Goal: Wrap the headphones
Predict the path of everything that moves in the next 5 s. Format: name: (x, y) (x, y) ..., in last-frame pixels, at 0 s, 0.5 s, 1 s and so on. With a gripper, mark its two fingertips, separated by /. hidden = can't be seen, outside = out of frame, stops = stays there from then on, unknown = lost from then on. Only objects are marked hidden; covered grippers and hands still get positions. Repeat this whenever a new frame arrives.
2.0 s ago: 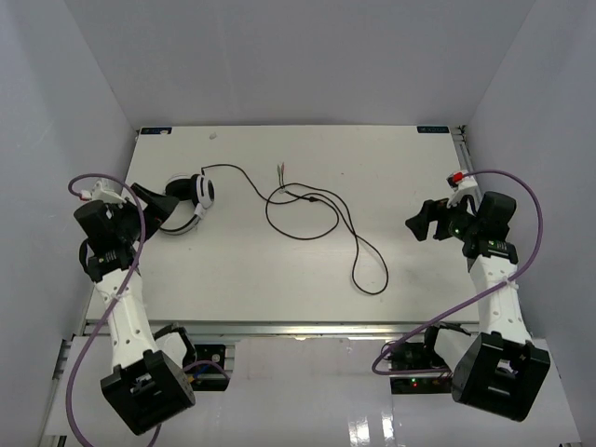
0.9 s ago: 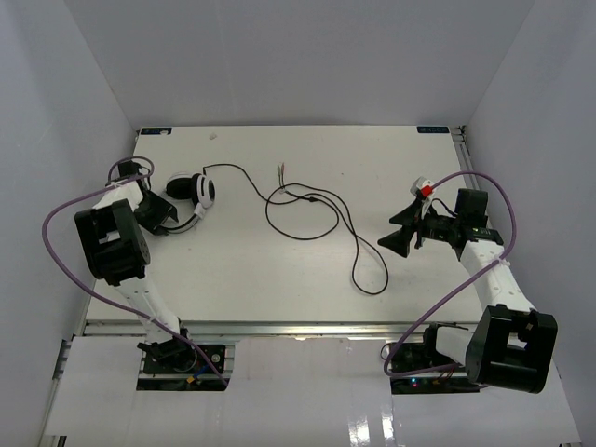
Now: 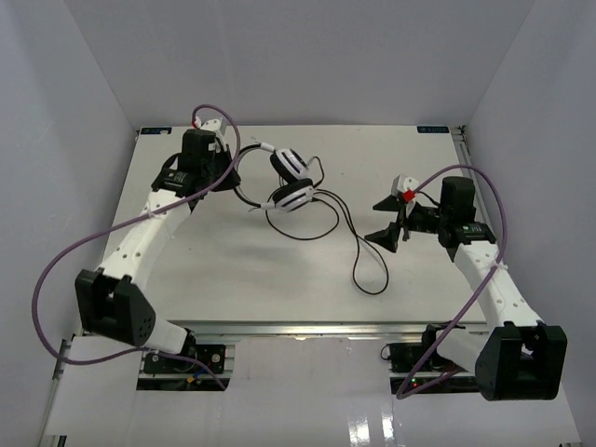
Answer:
white and black headphones: (275, 178) (278, 160) (275, 136) (255, 85) (249, 79) (275, 192) (310, 206) (331, 214) (333, 146) (282, 68) (282, 166)
black headphone cable: (326, 221) (328, 222) (327, 216) (321, 204) (317, 209) (326, 232) (335, 225) (325, 224) (314, 199) (298, 174) (300, 200)
robot's left gripper: (236, 177)/(236, 177) (241, 164)/(241, 164) (246, 145)/(246, 145) (247, 110)/(247, 110) (209, 83)/(209, 83) (239, 199)/(239, 199) (274, 198)/(274, 198) (306, 204)/(306, 204) (314, 133)/(314, 133) (239, 71)/(239, 71) (241, 150)/(241, 150)
robot's right gripper: (364, 235)/(372, 207) (322, 207)/(324, 178) (298, 204)/(300, 176) (279, 239)/(275, 226) (267, 232)/(267, 232) (326, 187)/(326, 187) (350, 165)/(350, 165) (331, 160)/(331, 160) (316, 208)/(316, 205) (305, 242)/(304, 242) (304, 192)/(304, 192)

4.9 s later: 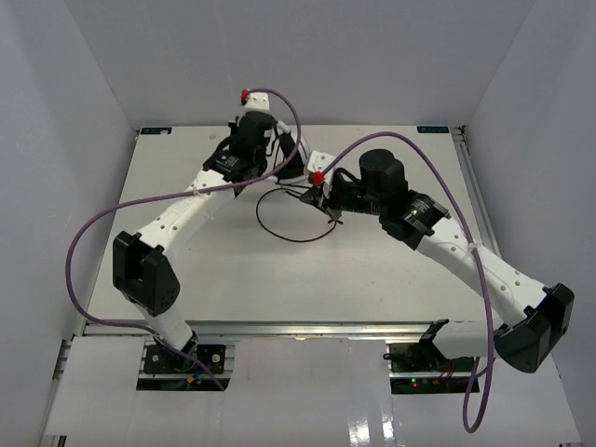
white and black headphones: (277, 154) (298, 217) (327, 166) (311, 96) (288, 117) (304, 203) (332, 171) (304, 123) (281, 170) (317, 201) (327, 137)
black headphone cable: (298, 197) (309, 210) (301, 194) (298, 187) (311, 207) (326, 227) (330, 205) (312, 174) (307, 189) (335, 211) (335, 188)
robot's left gripper: (238, 141)/(238, 141) (273, 199)/(273, 199) (303, 153)/(303, 153) (280, 99)/(280, 99) (230, 103)/(230, 103) (272, 186)/(272, 186) (315, 155)/(315, 155) (277, 89)/(277, 89) (242, 166)/(242, 166) (288, 183)/(288, 183) (314, 130)/(314, 130)
robot's right gripper: (299, 198)/(299, 198) (350, 166)/(351, 165) (320, 212)/(321, 206) (300, 239)/(299, 237) (302, 200)/(302, 199) (343, 171)/(343, 171) (319, 212)/(319, 210) (314, 229)/(313, 228) (313, 183)/(313, 183) (366, 163)/(366, 163) (334, 208)/(334, 207)

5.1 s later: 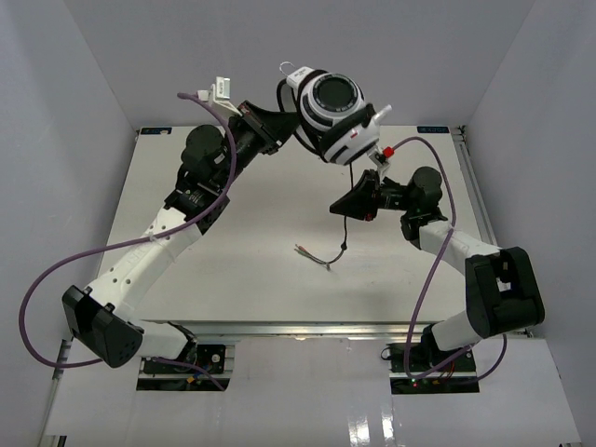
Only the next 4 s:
white and black headphones: (328, 115) (316, 135) (315, 190) (318, 188) (319, 149) (305, 108) (305, 155) (302, 206) (303, 222)
black headphone cable: (332, 179) (334, 188) (335, 205) (330, 195) (321, 170) (313, 137) (312, 168) (306, 214) (305, 228)
robot's left gripper: (302, 113)/(302, 113) (266, 109)/(266, 109) (283, 188)/(283, 188) (296, 176)/(296, 176) (303, 126)/(303, 126) (284, 103)/(284, 103) (270, 164)/(270, 164) (270, 217)/(271, 217) (271, 231)/(298, 231)
robot's right gripper: (329, 208)/(329, 207) (313, 193)/(313, 192) (354, 181)/(354, 180) (343, 181)/(344, 179) (325, 204)/(324, 201) (322, 214)/(321, 213) (318, 224)/(318, 222) (326, 235)/(327, 234) (327, 231)/(337, 209)

